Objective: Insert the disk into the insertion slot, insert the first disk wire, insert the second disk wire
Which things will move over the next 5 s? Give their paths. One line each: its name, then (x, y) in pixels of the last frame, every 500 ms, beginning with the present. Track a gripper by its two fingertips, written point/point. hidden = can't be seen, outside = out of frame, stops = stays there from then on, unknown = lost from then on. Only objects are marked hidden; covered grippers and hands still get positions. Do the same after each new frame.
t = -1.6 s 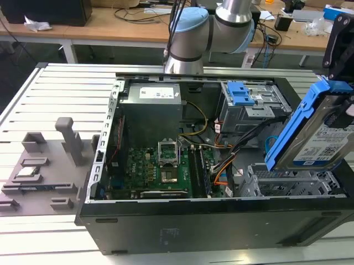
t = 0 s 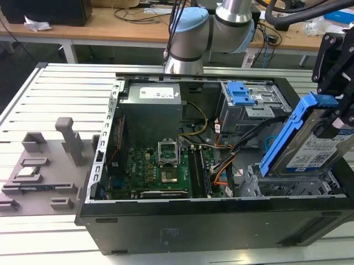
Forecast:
hard disk in blue caddy: (318, 136) (311, 138) (306, 142) (301, 147) (298, 151) (294, 155) (285, 168) (276, 182) (273, 189) stops
black Robotiq gripper: (324, 134)/(321, 125) (316, 134)/(313, 125) (312, 138)/(309, 129) (308, 143)/(305, 134) (304, 148)/(301, 139) (300, 152)/(298, 143) (300, 154)/(295, 142) (299, 156)/(292, 141) (297, 153)/(291, 141) (294, 149)/(292, 145) (298, 151)/(297, 146)

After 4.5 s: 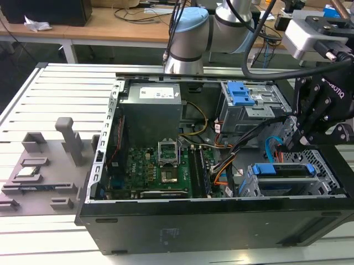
black Robotiq gripper: (294, 149)/(292, 145) (298, 151)/(297, 146) (303, 152)/(301, 148) (304, 151)/(302, 146) (302, 147)/(300, 143) (299, 146)/(298, 142) (299, 147)/(296, 141) (300, 150)/(294, 139) (299, 151)/(293, 140) (295, 152)/(290, 142) (293, 152)/(289, 144)

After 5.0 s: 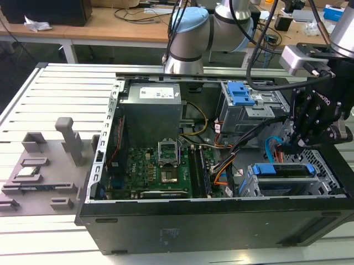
red power wire with black connector: (284, 151) (284, 151) (286, 155) (289, 159) stops
black Robotiq gripper: (293, 152)/(289, 144) (293, 151)/(290, 146) (295, 157)/(293, 153) (298, 165)/(296, 160) (298, 166)/(296, 161) (297, 166)/(295, 161) (297, 167)/(295, 162) (297, 167)/(295, 162) (298, 168)/(295, 162) (300, 160)/(297, 155) (303, 153)/(300, 148)

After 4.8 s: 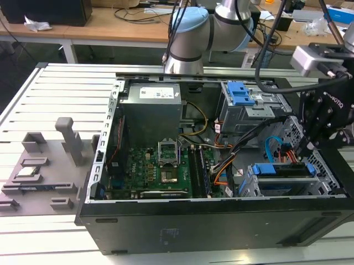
black Robotiq gripper: (301, 156)/(299, 150) (305, 150)/(303, 145) (307, 152)/(302, 143) (304, 152)/(297, 141) (296, 150)/(289, 140) (287, 152)/(281, 141) (284, 152)/(280, 144) (283, 152)/(280, 146) (283, 152)/(280, 146) (284, 156)/(281, 151) (285, 161)/(283, 156)

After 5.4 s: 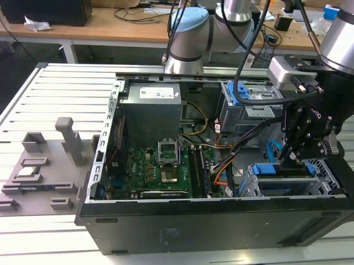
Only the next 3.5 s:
black Robotiq gripper: (286, 166)/(284, 161) (286, 166)/(284, 161) (286, 167)/(284, 162) (286, 168)/(284, 163) (286, 169)/(283, 162) (290, 165)/(285, 156) (292, 155)/(287, 145) (294, 146)/(289, 136)

